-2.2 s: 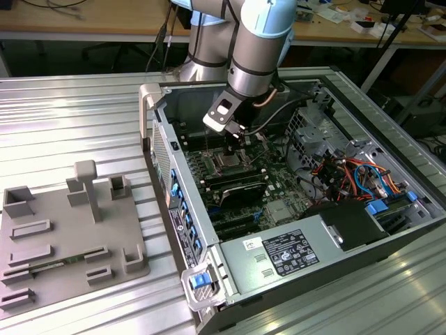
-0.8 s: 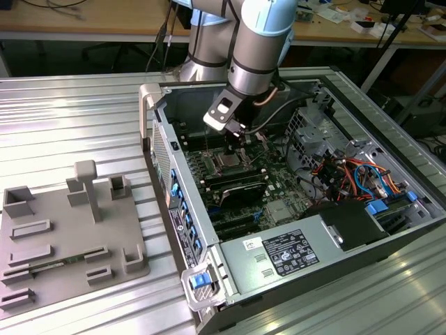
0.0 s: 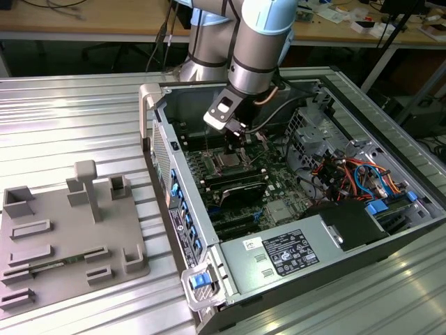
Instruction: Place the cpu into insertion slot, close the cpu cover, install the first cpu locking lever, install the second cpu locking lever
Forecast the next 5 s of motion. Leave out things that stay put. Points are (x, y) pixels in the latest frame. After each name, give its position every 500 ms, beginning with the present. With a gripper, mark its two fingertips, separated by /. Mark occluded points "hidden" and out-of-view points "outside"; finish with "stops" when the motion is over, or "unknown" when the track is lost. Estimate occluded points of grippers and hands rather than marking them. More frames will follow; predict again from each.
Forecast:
gripper: (231, 149)/(231, 149) (236, 148)/(236, 148) (237, 148)/(236, 148) (237, 148)/(237, 148) (238, 144)/(238, 144) (239, 140)/(239, 140) (241, 138)/(241, 138) (244, 137)/(244, 137) (245, 134)/(245, 134) (250, 131)/(249, 131) (255, 130)/(254, 130)

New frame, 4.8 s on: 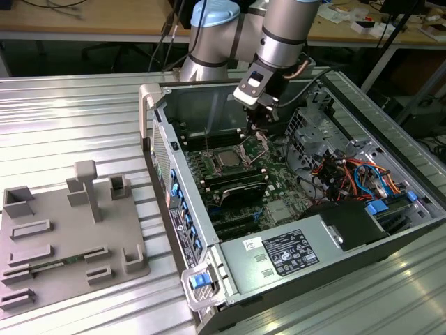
gripper: (252, 131)/(252, 130) (261, 129)/(261, 129) (269, 128)/(269, 127) (273, 129)/(273, 129) (272, 132)/(272, 132) (271, 135)/(271, 134) (270, 135)/(269, 135) (267, 136)/(267, 135) (264, 136)/(264, 136) (261, 137)/(261, 137) (257, 137)/(257, 137)

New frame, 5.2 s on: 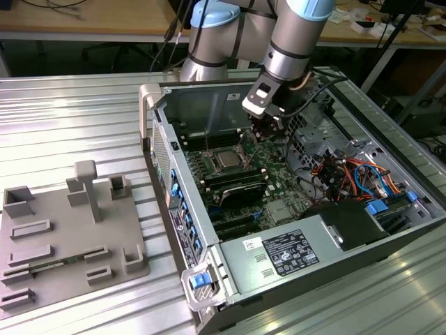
metal CPU socket cover: (247, 145) (245, 145) (238, 150) (229, 158) stops
gripper: (256, 138)/(256, 137) (253, 139)/(252, 138) (249, 140)/(249, 139) (244, 141)/(244, 141) (236, 144)/(236, 144) (230, 147)/(230, 146) (223, 150)/(223, 150) (221, 153)/(221, 153) (221, 153)/(221, 153) (221, 152)/(221, 152) (224, 151)/(224, 151)

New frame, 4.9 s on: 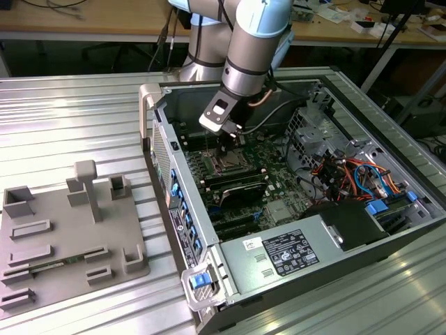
gripper: (224, 151)/(223, 151) (225, 152)/(225, 151) (226, 153)/(226, 153) (229, 153)/(228, 153) (229, 153)/(228, 153) (229, 153)/(228, 153) (229, 153)/(228, 153) (231, 147)/(230, 147) (232, 143)/(232, 143) stops

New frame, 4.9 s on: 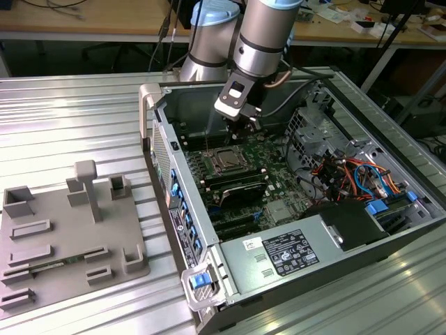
gripper: (233, 141)/(233, 140) (232, 141)/(232, 141) (231, 141)/(231, 141) (231, 141)/(231, 141) (231, 141)/(230, 141) (231, 141)/(230, 141) (228, 141)/(228, 141) (219, 143)/(219, 143) (215, 144)/(214, 144) stops

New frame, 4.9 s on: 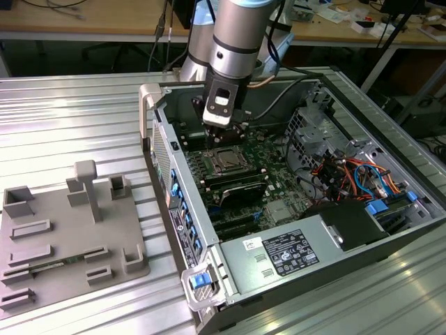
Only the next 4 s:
gripper: (215, 144)/(215, 144) (209, 144)/(209, 144) (205, 144)/(205, 143) (205, 144)/(205, 144) (205, 144)/(205, 144) (205, 144)/(205, 144) (205, 144)/(204, 144) (203, 141)/(203, 141) (202, 138)/(202, 138)

